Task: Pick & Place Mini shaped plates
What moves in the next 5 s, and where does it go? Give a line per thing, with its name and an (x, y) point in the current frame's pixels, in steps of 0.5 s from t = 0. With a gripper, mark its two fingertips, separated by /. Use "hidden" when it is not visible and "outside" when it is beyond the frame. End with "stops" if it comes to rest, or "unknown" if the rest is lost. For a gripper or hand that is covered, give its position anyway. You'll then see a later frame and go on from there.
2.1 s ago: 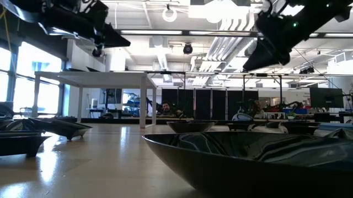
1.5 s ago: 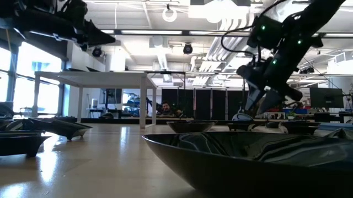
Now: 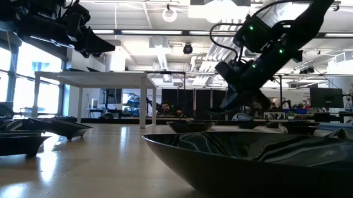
small black square plate: (219, 112) (201, 80) (191, 54) (176, 50) (157, 54) (154, 50) (151, 44) (148, 39) (144, 38) (139, 39) (129, 44)
robot's left gripper: (115, 48)/(115, 48) (115, 48)/(115, 48) (115, 48)/(115, 48) (115, 49)/(115, 49) (117, 40)/(117, 40) (124, 44)/(124, 43) (140, 37)/(141, 32) (138, 38)/(141, 34) (139, 37)/(139, 36) (133, 39)/(133, 39) (119, 43)/(119, 43)
robot's right gripper: (219, 109)/(220, 109) (201, 82)/(201, 82) (192, 46)/(193, 46) (176, 57)/(177, 57) (161, 54)/(161, 55) (158, 48)/(159, 49) (155, 38)/(155, 38) (153, 33)/(154, 33) (153, 32)/(153, 32) (152, 36)/(155, 40) (149, 43)/(153, 47)

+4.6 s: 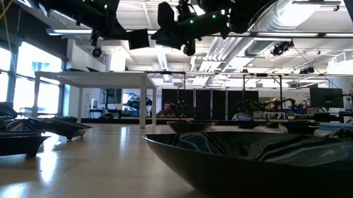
small black square plate: (138, 39) (126, 46) (130, 59) (133, 69) (132, 70) hidden hidden hidden hidden hidden hidden
robot's left gripper: (131, 38)/(131, 38) (120, 45)/(120, 45) (126, 65)/(126, 65) (127, 70)/(127, 70) (125, 72)/(126, 71) (125, 72)/(128, 70) (135, 55)/(136, 53) (147, 68)/(148, 68) (149, 70)/(149, 70) (148, 76)/(148, 76) (138, 67)/(138, 67)
robot's right gripper: (152, 37)/(156, 41) (148, 43)/(152, 47) (147, 42)/(150, 45) (147, 42)/(150, 45) (147, 42)/(150, 45) (147, 42)/(150, 45) (146, 41)/(149, 43) (151, 45)/(151, 45) stops

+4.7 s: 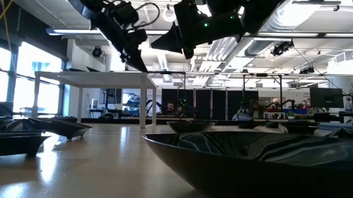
robot's left gripper: (147, 72)/(147, 72) (126, 71)/(126, 71) (134, 74)/(134, 74) (135, 68)/(135, 68) (149, 53)/(149, 53) (153, 45)/(153, 45) (148, 49)/(148, 49) (148, 53)/(148, 53) stops
robot's right gripper: (152, 45)/(152, 45) (152, 45)/(152, 45) (152, 45)/(152, 45) (152, 42)/(152, 42) (172, 55)/(172, 55) (201, 57)/(202, 58) (209, 77)/(212, 81) (193, 103)/(198, 109) (193, 118)/(196, 121) (196, 121)/(198, 123) (210, 110)/(208, 110)

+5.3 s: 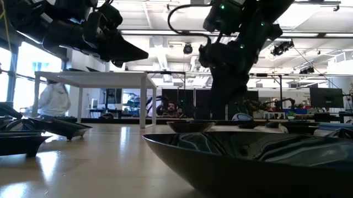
small glossy black dish: (190, 127) (190, 127) (189, 127) (187, 127) (183, 121) (179, 107) (178, 77) (176, 54) (169, 44) (166, 42) (157, 38)
robot's left gripper: (148, 55)/(148, 55) (148, 56)/(148, 56) (148, 55)/(148, 55) (148, 55)/(148, 55) (148, 55)/(148, 55) (149, 53)/(149, 53) (155, 58)/(158, 50) (153, 50)/(158, 42) (154, 47)/(157, 42) (154, 47)/(154, 47) (145, 43)/(145, 43)
robot's right gripper: (208, 110)/(212, 114) (209, 124)/(213, 126) (206, 123)/(207, 124) (202, 120)/(206, 123) (197, 126)/(198, 127) (190, 99)/(191, 99) (187, 74)/(187, 74) (187, 49)/(187, 49) (182, 42)/(183, 42) (181, 41)/(182, 42) (181, 29)/(190, 33)

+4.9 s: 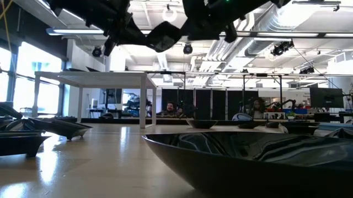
small glossy black dish: (164, 37) (131, 44) (101, 44) (78, 49) (77, 61) (77, 63) (77, 65) (75, 70) stops
robot's left gripper: (149, 44)/(149, 44) (119, 50)/(119, 50) (86, 42)/(86, 42) (63, 49)/(63, 49) (64, 57)/(64, 57) (65, 60)/(65, 60) (64, 62)/(64, 62) (64, 67)/(65, 67) (58, 67)/(65, 66) (57, 55)/(63, 55) (60, 60)/(61, 60)
robot's right gripper: (180, 33)/(188, 37) (193, 36)/(198, 38) (192, 43)/(192, 43) (191, 46)/(191, 46) (191, 46)/(191, 46) (192, 49)/(192, 49) (190, 47)/(190, 47) (189, 47)/(189, 47) (189, 46)/(189, 46) (188, 43)/(188, 43) (186, 41)/(186, 41)

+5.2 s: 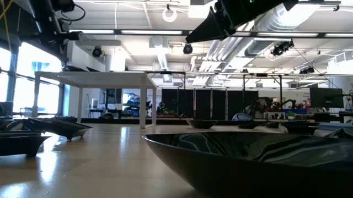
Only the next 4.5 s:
robot's left gripper: (63, 61)/(63, 61) (61, 66)/(61, 66) (70, 63)/(70, 63) (70, 62)/(70, 62) (70, 66)/(70, 66) (78, 60)/(78, 60) (104, 53)/(104, 53) (96, 59)/(96, 59) (92, 65)/(92, 65) (107, 56)/(107, 56)
robot's right gripper: (186, 41)/(186, 41) (186, 41)/(186, 41) (186, 41)/(186, 41) (186, 41)/(186, 41) (186, 41)/(186, 41) (186, 41)/(186, 41) (187, 43)/(187, 43) (188, 44)/(188, 44) (188, 46)/(188, 46) (197, 49)/(197, 49)

